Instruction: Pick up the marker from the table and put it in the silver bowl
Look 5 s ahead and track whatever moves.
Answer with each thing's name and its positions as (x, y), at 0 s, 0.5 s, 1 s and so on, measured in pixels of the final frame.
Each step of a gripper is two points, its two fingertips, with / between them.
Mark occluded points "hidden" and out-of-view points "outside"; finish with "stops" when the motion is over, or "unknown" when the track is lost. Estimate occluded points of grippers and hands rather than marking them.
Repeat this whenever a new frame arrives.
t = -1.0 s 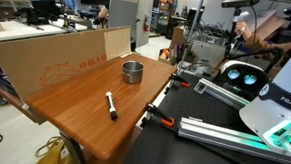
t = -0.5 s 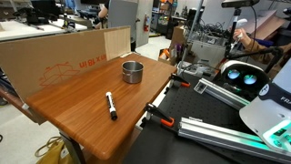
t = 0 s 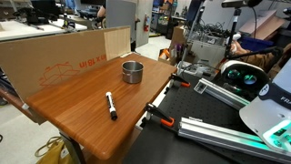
black and white marker: (111, 106) (111, 106) (111, 106) (111, 106) (111, 106) (111, 106) (108, 105) (100, 96) (109, 70) (130, 48) (145, 43)
gripper: (190, 18)/(162, 6) (163, 45)/(131, 38) (144, 69)/(113, 67) (131, 83)/(103, 85) (123, 95)/(98, 99) (118, 99)/(100, 103) (112, 100)/(107, 101) (103, 96)/(103, 96) (108, 69)/(107, 69) (134, 43)/(133, 43) (147, 39)/(146, 39)

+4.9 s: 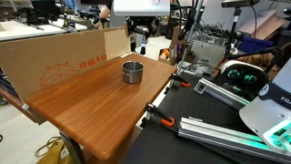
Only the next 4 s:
black and white marker: (144, 43) (148, 44) (151, 46) (146, 50) (140, 55) (138, 60) (137, 65) (135, 68) (134, 68)
gripper: (145, 41)/(144, 41) (152, 38)/(151, 38) (155, 41)/(155, 41) (150, 44)/(149, 44) (144, 47)/(143, 47) (143, 52)/(143, 52) (141, 55)/(140, 56) (143, 53)/(133, 54) (140, 46)/(123, 47)

